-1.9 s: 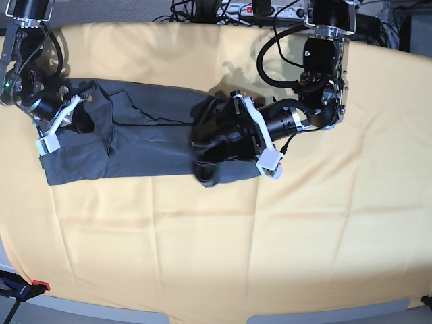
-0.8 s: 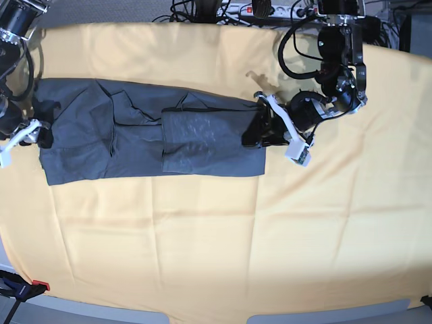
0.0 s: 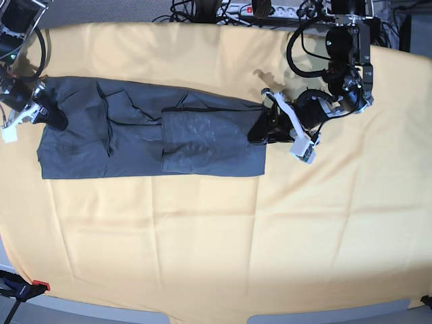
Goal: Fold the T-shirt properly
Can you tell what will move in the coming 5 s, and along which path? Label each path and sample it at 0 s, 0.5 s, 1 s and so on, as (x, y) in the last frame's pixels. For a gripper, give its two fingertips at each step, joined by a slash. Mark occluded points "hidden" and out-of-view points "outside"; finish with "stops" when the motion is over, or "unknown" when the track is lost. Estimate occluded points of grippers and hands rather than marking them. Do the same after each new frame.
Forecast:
dark blue-grey T-shirt: (149, 132) (128, 136) (145, 138) (174, 142) (189, 142) (195, 139) (201, 137) stops
robot's left gripper: (252, 141)/(252, 140) (309, 166)/(309, 166) (319, 155)/(319, 155) (319, 154)/(319, 154) (318, 152)/(318, 152) (326, 153)/(326, 153) stops
robot's right gripper: (65, 131)/(63, 130) (36, 155)/(34, 155) (96, 165)/(93, 169) (201, 160)/(198, 164) (272, 121)/(257, 154) (239, 175)/(222, 209) (175, 168)/(159, 191) (208, 168)/(189, 191) (202, 167)/(188, 183) (205, 173)/(202, 177) (234, 187)/(232, 189)

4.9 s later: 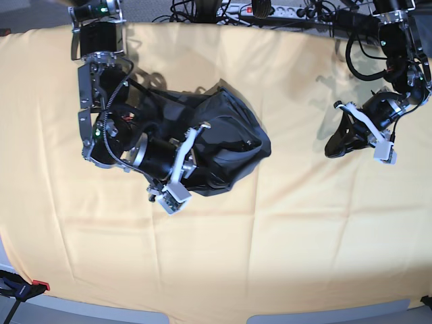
dark blue-grey T-shirt: (204, 138) (206, 141) (206, 144) (206, 143) (206, 143) (206, 143) (206, 143) (211, 142) (224, 132) (221, 129) (219, 128)
robot's left gripper: (328, 154)/(328, 154) (328, 154)/(328, 154) (328, 155)/(328, 154) (329, 153)/(328, 153) (328, 154)/(328, 153) (328, 154)/(328, 153) (328, 154)/(328, 154) (328, 154)/(328, 154) (328, 154)/(328, 154) (332, 157)/(332, 157) (352, 162)/(351, 162)
robot's right gripper: (226, 185)/(225, 186) (265, 199)/(263, 201) (294, 191)/(272, 224) (264, 129)/(258, 158) (235, 89)/(228, 116) (238, 105)/(229, 132) (247, 105)/(244, 113) (281, 108)/(280, 111) (328, 90)/(327, 93) (325, 114)/(319, 155) (189, 205)/(174, 226)

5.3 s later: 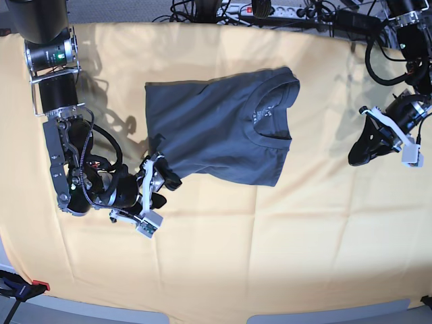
dark blue-grey T-shirt: (219, 128) (219, 128) (219, 128) (216, 134) (213, 136) (213, 137) (213, 137) (210, 142) (214, 152) (212, 155) (212, 155)
robot's left gripper: (352, 162)/(351, 162) (352, 162)/(351, 162) (348, 160)/(348, 159) (330, 148)/(330, 148) (307, 125)/(307, 124) (244, 84)/(244, 83) (256, 83)/(256, 83) (265, 131)/(265, 130) (258, 193)/(258, 193) (262, 214)/(262, 213) (257, 189)/(257, 189)
robot's right gripper: (183, 186)/(170, 202) (188, 165)/(178, 181) (182, 181)/(181, 183) (167, 187)/(166, 189) (181, 207)/(179, 209) (169, 204)/(169, 205) (173, 180)/(172, 181) (157, 156)/(156, 157) (173, 108)/(172, 109) (125, 131)/(124, 132) (157, 179)/(156, 180)

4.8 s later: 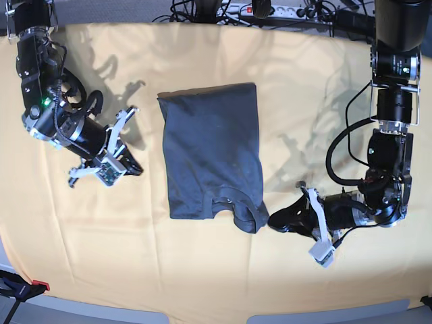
robot's left gripper: (271, 221)/(271, 221) (235, 150)/(235, 149) (220, 111)/(220, 111) (221, 112)/(221, 112) (256, 156)/(255, 156) (261, 136)/(260, 136) (284, 140)/(284, 140) (314, 142)/(314, 142) (325, 149)/(325, 149) stops
robot's right gripper: (143, 173)/(142, 174) (185, 190)/(184, 191) (197, 207)/(196, 208) (161, 223)/(160, 224) (199, 212)/(198, 213) (184, 200)/(183, 200) (138, 228)/(137, 229) (136, 161)/(135, 161) (154, 110)/(154, 110) (177, 92)/(176, 92) (152, 116)/(151, 117)

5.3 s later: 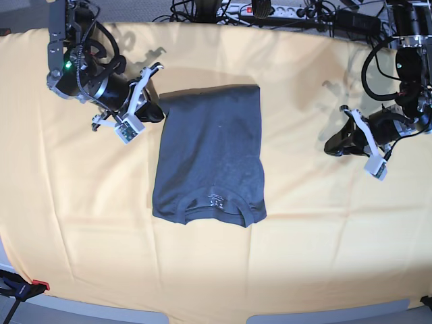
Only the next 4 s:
robot's left gripper: (327, 151)/(327, 151) (327, 151)/(327, 151) (326, 151)/(326, 151) (326, 149)/(326, 149) (327, 143)/(326, 143) (350, 101)/(349, 101) outside outside (280, 1)/(280, 1)
robot's right gripper: (164, 120)/(163, 121) (166, 120)/(165, 120) (186, 107)/(185, 108) (193, 86)/(192, 87) (154, 124)/(153, 124) (97, 85)/(96, 86) outside outside outside

